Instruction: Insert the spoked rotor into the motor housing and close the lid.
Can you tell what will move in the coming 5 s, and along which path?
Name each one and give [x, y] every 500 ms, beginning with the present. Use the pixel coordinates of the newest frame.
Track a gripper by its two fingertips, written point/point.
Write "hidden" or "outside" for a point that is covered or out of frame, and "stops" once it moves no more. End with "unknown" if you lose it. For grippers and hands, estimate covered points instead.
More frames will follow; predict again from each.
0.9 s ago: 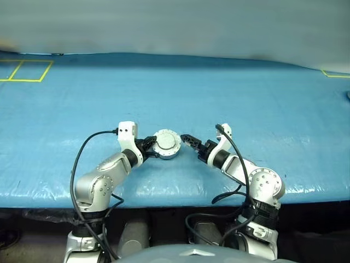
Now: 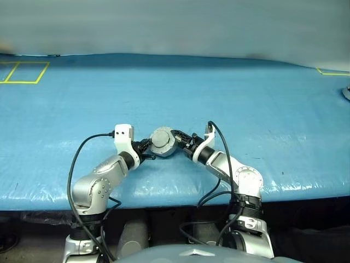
round gray motor housing with lid: [164, 142] [164, 148] [156, 157] [160, 133] [151, 124] [140, 125] [139, 127] [140, 128] [136, 119] [134, 112] [135, 110]
left gripper: [152, 139]/[151, 144] [153, 139]/[151, 145] [151, 136]/[148, 144] [134, 132]/[133, 138] [135, 127]/[137, 140] [133, 124]/[138, 140] [136, 124]/[139, 139] [136, 123]/[138, 135] [133, 114]/[136, 126] [132, 107]/[132, 118] [135, 106]/[133, 116]
right gripper: [171, 131]/[173, 140] [172, 142]/[174, 151] [166, 151]/[168, 159] [169, 128]/[171, 137] [161, 119]/[163, 128] [151, 119]/[154, 128] [150, 121]/[154, 130] [151, 121]/[154, 131] [165, 137]/[175, 141] [169, 149]/[187, 145] [170, 155]/[189, 147]

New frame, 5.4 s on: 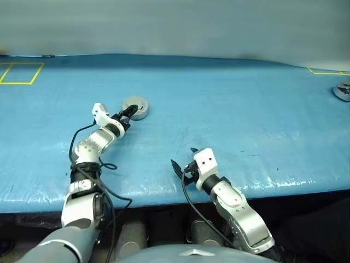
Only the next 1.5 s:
left gripper: [137, 106]/[133, 115] [135, 142]/[118, 140] [141, 140]/[118, 133] [143, 140]/[120, 131]
right gripper: [171, 159]/[190, 148] [172, 153]/[191, 143] [180, 151]/[201, 143] [181, 146]/[202, 138]

